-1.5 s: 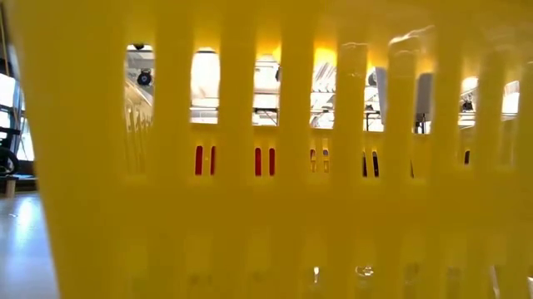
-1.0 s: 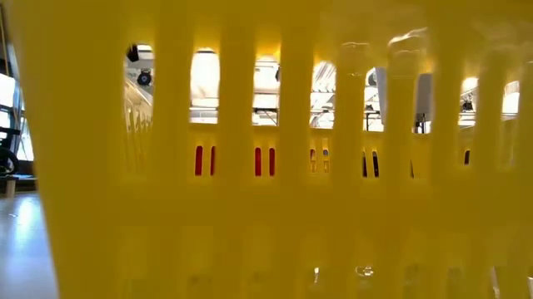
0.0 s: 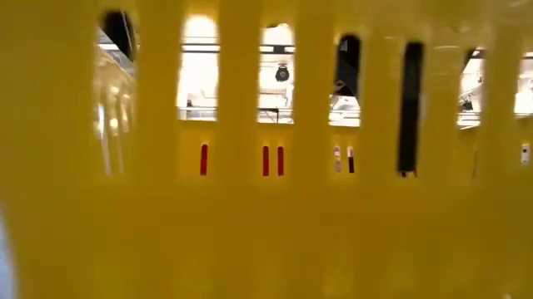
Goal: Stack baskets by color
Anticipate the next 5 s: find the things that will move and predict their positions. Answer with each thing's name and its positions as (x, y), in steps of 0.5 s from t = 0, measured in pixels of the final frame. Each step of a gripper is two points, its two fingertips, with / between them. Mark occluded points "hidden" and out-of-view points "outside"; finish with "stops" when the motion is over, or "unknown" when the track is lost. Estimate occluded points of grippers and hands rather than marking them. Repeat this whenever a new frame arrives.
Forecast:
yellow slotted basket: (310, 143) (299, 115) (288, 87) (277, 60) (281, 90) (284, 119) (289, 140) (294, 162) (295, 166) (295, 170) (294, 171)
right gripper: (401, 176)/(411, 176) (367, 141)/(376, 141) (333, 105)/(340, 106) (298, 70)/(304, 71) (304, 96)/(309, 97) (309, 119)/(314, 120) (314, 131)/(318, 131) (318, 142)/(322, 141) (313, 136)/(317, 135) (307, 130)/(312, 129) (304, 134)/(309, 134)

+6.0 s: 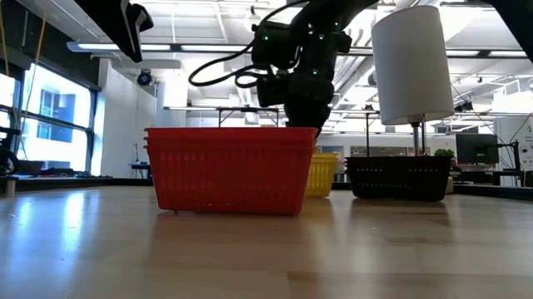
right gripper: (302, 158)/(308, 158) (300, 156)/(306, 156) (305, 153)/(311, 153) (341, 147)/(347, 147) (386, 147)/(397, 147) (436, 169)/(449, 169) (451, 180)/(459, 179) (448, 185)/(454, 184) (440, 184)/(445, 183) (438, 179)/(443, 178) (431, 167)/(436, 166)

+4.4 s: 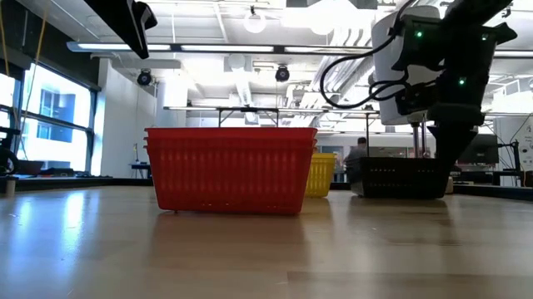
stack of red baskets: (231, 170) (231, 170) (234, 170) (238, 170) (248, 170) (281, 170) (294, 171) stops
left gripper: (142, 59)/(148, 57) (132, 58)/(137, 56) (137, 97)/(145, 95) (142, 136)/(153, 134) (155, 168)/(168, 165) (196, 168)/(205, 165) (205, 159)/(214, 157) (175, 120)/(184, 121) (144, 85)/(173, 69) (124, 104)/(151, 81) (108, 101)/(128, 64)
right gripper: (440, 182)/(445, 181) (432, 168)/(437, 167) (428, 162)/(433, 162) (424, 156)/(429, 157) (421, 152)/(426, 153) (420, 151)/(425, 152) (421, 150)/(426, 152) (425, 147)/(430, 149) (419, 98)/(424, 58) (416, 51)/(451, 64) (432, 55)/(462, 87)

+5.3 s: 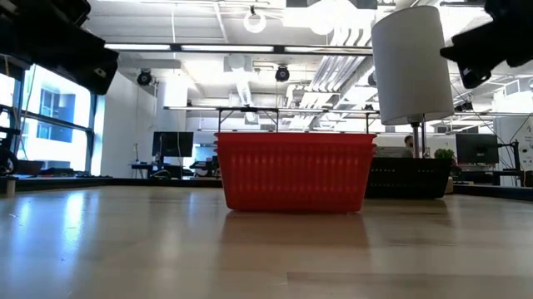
left gripper: (102, 95)/(118, 55) (104, 101)/(120, 63) (105, 108)/(122, 72) stops
right gripper: (441, 52)/(467, 88) (448, 61)/(467, 94) (455, 69)/(467, 100) (454, 77)/(466, 107) stops

